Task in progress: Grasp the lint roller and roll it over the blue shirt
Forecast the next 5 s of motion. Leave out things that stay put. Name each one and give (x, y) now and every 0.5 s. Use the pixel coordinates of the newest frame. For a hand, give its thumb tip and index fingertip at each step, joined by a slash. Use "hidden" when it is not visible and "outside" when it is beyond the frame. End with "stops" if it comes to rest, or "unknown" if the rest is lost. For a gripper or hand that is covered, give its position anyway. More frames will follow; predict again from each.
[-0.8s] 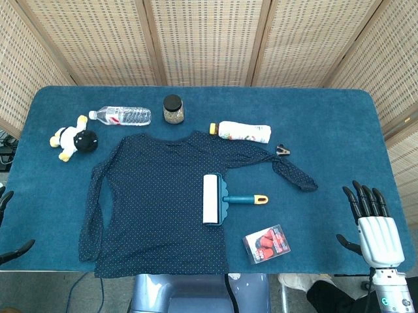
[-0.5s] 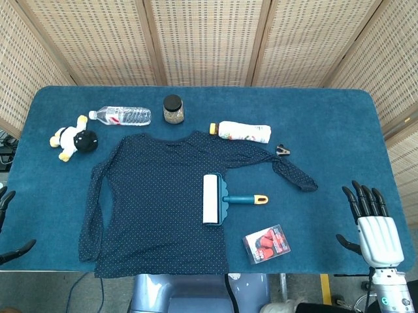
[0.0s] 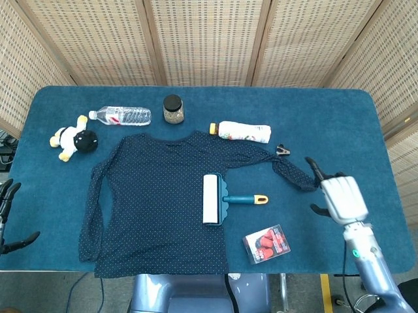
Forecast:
teal lint roller with white roll: (224, 200) (224, 200) (224, 200) (224, 200) (224, 200) (224, 199) (219, 193) (197, 185) (181, 189) (194, 186) (219, 178)
left robot hand: (39, 232)/(20, 183) (36, 228)/(17, 179) (35, 226)/(16, 176) (34, 226)/(14, 176) (34, 226)/(14, 176) (35, 226)/(15, 177) (35, 225)/(15, 177) (34, 223)/(14, 175) (32, 220)/(12, 172) stops
right robot hand: (312, 205)/(306, 158) (254, 202)/(242, 161) (232, 206)/(226, 179) (230, 203)/(232, 189) (236, 202)/(238, 192) (242, 201)/(242, 193) (238, 195)/(237, 187) (211, 185)/(209, 176) (192, 183)/(189, 176) (206, 179)/(201, 173) (231, 172)/(225, 166)

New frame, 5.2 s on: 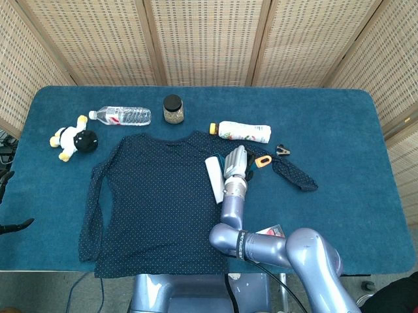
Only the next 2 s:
teal lint roller with white roll: (228, 174) (199, 189) (190, 192) (226, 180) (230, 180)
right robot hand: (240, 170)/(234, 163) (211, 186)/(205, 179) (202, 190)/(197, 184) (238, 178)/(232, 171) (244, 175)/(240, 152)

